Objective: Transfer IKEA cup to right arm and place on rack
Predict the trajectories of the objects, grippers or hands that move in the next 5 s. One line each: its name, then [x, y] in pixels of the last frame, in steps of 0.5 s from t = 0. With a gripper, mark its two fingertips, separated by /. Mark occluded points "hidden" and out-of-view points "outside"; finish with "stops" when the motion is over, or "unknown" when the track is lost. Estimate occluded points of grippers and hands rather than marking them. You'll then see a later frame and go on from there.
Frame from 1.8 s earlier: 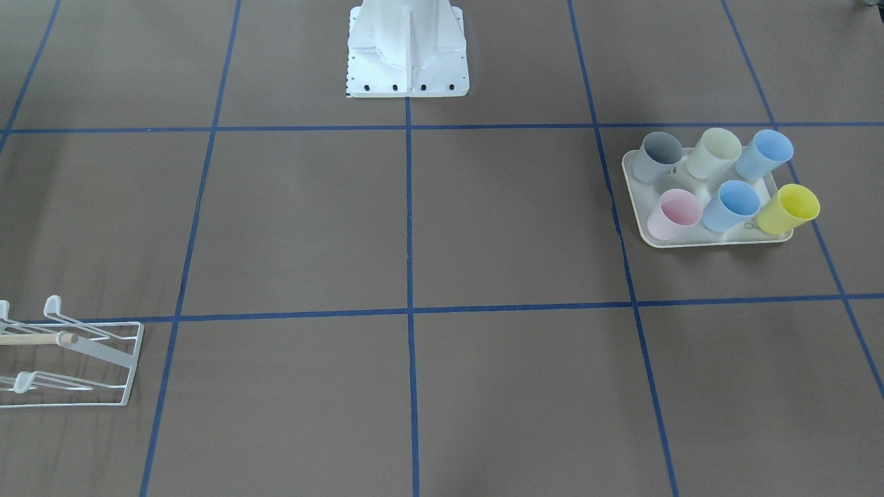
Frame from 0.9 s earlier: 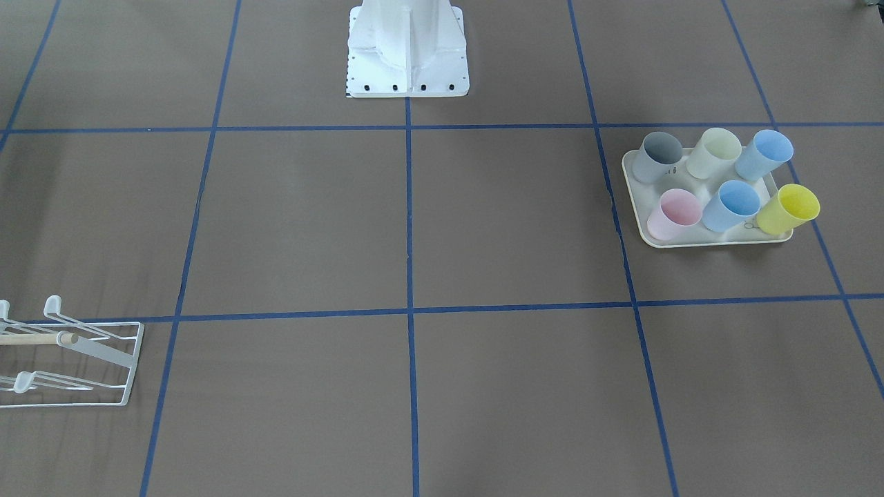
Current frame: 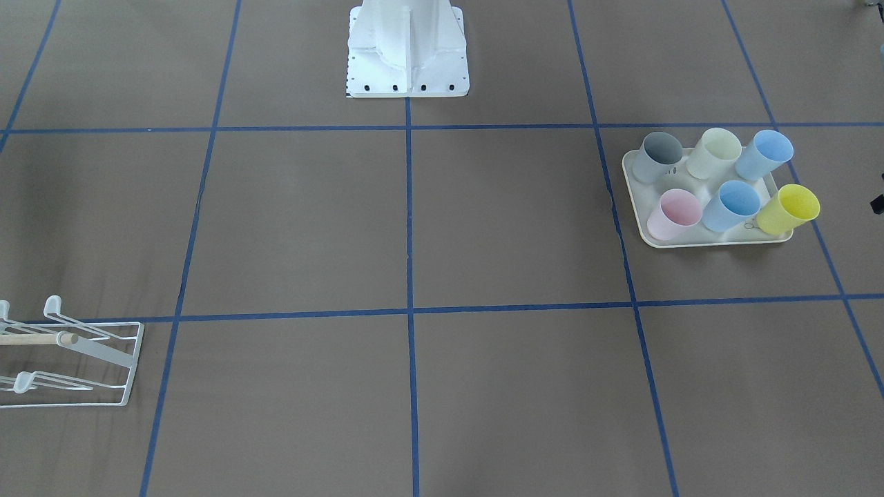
yellow cup: [789, 210] [789, 210] [789, 210] [789, 210] [789, 210] [789, 210] [818, 195] hidden hidden hidden [746, 246]
robot's left gripper: outside/[878, 208] outside/[833, 215] [858, 219]/[812, 210] [845, 216]/[802, 207] [834, 208]/[805, 201] [818, 203]/[799, 197] [819, 183]/[818, 183] outside outside outside [790, 224]/[789, 224]
robot's right gripper: outside outside outside outside outside outside outside outside outside [59, 292]/outside [182, 288]/[119, 303]

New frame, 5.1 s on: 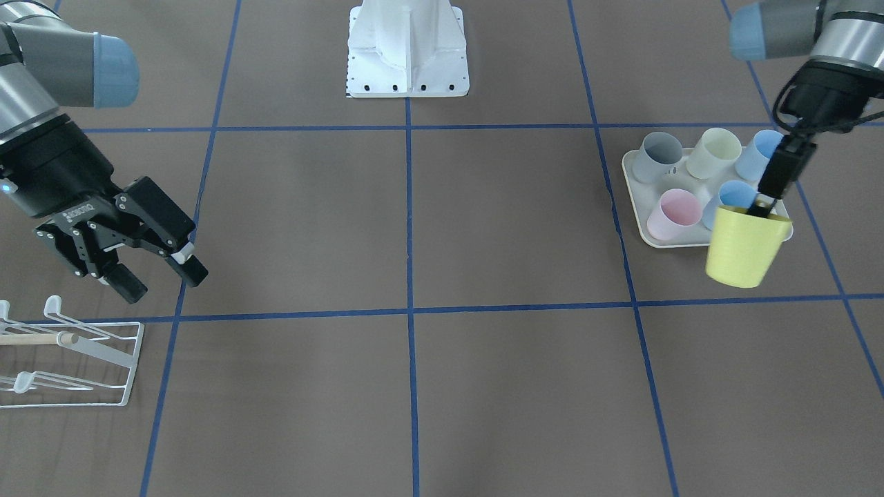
yellow cup: [746, 246] [548, 221] [509, 201] [503, 181] [458, 164] [416, 152] [406, 150] [397, 145] [389, 139] stops
robot's left gripper: [750, 225]/[749, 225] [546, 207]/[546, 207] [495, 194]/[495, 194] [501, 177]/[502, 177] [444, 151]/[445, 151] [415, 149]/[416, 149] [408, 146]/[408, 146] [394, 136]/[394, 136] [390, 134]/[390, 133] stops
robot's right gripper: [202, 281]/[145, 296] [274, 237]/[241, 261] [330, 188]/[308, 226] [359, 153]/[350, 198] [368, 149]/[364, 194] [381, 139]/[377, 184] [384, 135]/[382, 179] stops

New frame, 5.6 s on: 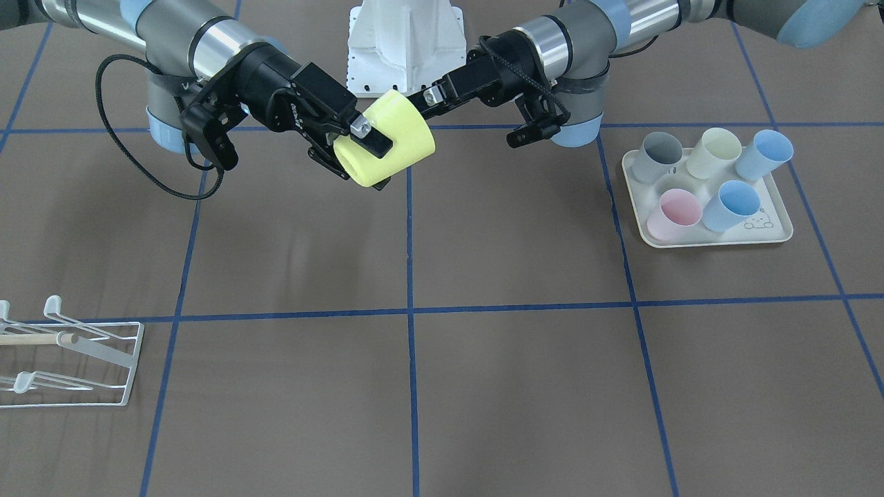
yellow cup: [385, 138] [316, 179] hidden hidden hidden hidden hidden hidden hidden hidden hidden
robot's left gripper: [386, 126]/[398, 114] [403, 125]/[420, 106] [451, 121]/[467, 100] [537, 107]/[540, 78] [600, 99]/[589, 71] [648, 98]/[630, 72] [650, 102]/[631, 77] [650, 105]/[630, 82] stops
robot's right gripper: [389, 154]/[387, 184] [339, 177]/[343, 209] [187, 285]/[189, 309] [33, 357]/[12, 370] outside outside outside outside outside outside outside

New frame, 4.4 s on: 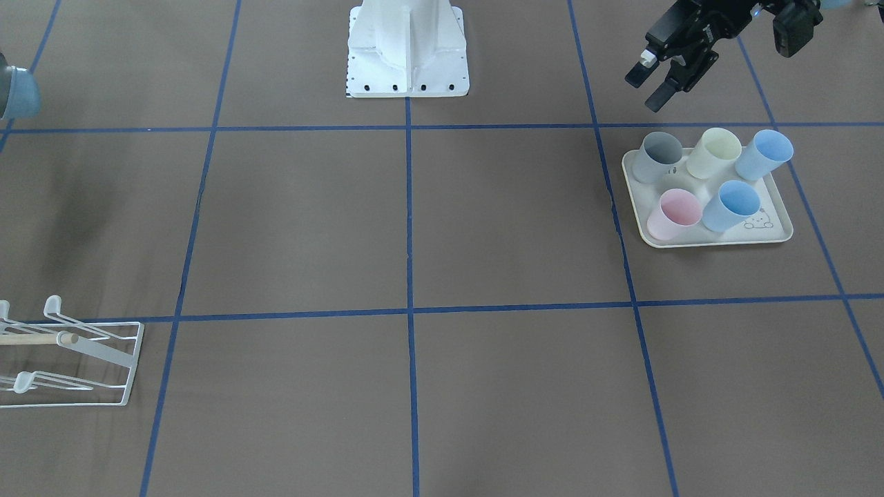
robot's left gripper: [649, 108]/[630, 86] [649, 108]/[630, 86] [649, 111]/[630, 89] [649, 111]/[629, 89] [648, 111]/[629, 89] [648, 111]/[629, 89] [648, 111]/[629, 89] [648, 111]/[628, 89] [657, 111]/[634, 89] [709, 133]/[668, 118] [746, 156]/[694, 143]

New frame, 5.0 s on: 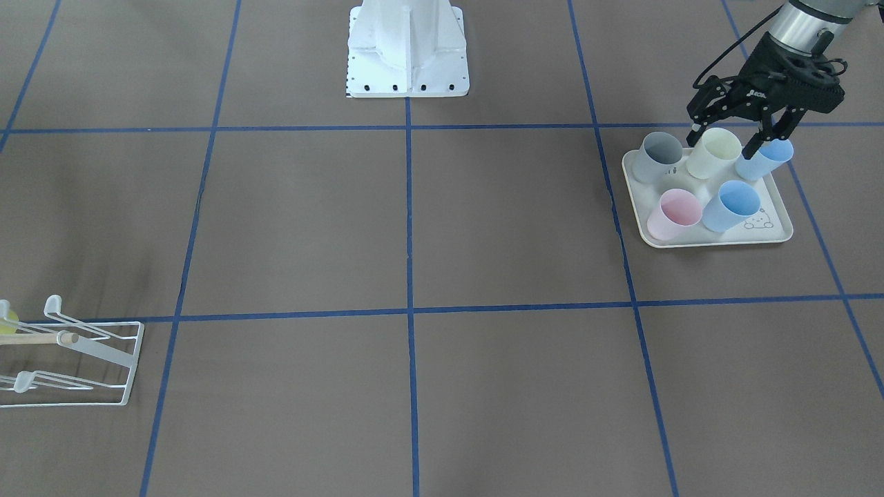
light blue cup: [731, 207] [731, 207] [731, 207] [731, 207] [731, 207] [731, 207] [731, 207] [764, 218] [803, 231] [842, 243] [749, 246]
robot's left gripper: [744, 155]/[692, 143] [799, 180]/[745, 163] [814, 199]/[762, 182] [809, 213]/[758, 197] [801, 215]/[752, 201] [783, 214]/[736, 198] [764, 210]/[743, 203] [773, 198]/[772, 198] [842, 203]/[841, 203] [878, 226]/[877, 226] [776, 239]/[775, 239]
robot's right gripper: outside [21, 178]/outside [100, 168]/[60, 200] [108, 169]/[68, 200] [107, 170]/[67, 201] [106, 175]/[66, 205] [106, 176]/[67, 206] [107, 174]/[68, 204] [108, 173]/[69, 203] [127, 172]/[86, 205] [161, 173]/[122, 207]

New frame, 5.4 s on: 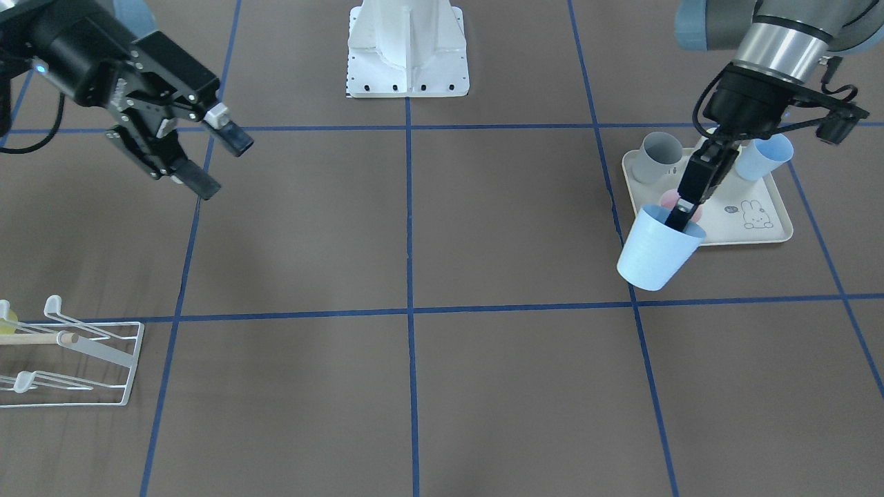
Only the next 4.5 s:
light blue cup: [659, 247] [606, 219] [553, 191] [501, 163] [457, 142] [431, 130] [418, 123] [405, 116] [398, 113] [395, 112]
robot's left gripper: [673, 229]/[672, 229] [613, 208]/[613, 208] [539, 178]/[540, 178] [490, 151]/[491, 152] [449, 132]/[450, 132] [417, 120]/[418, 120] [406, 112]/[407, 112] [397, 105]/[398, 105] stops
robot's right gripper: [252, 151]/[221, 192] [320, 114]/[303, 163] [373, 78]/[363, 133] [389, 77]/[383, 131] [388, 99]/[381, 148] [390, 109]/[382, 155] [396, 116]/[386, 160] [403, 116]/[392, 159] stops

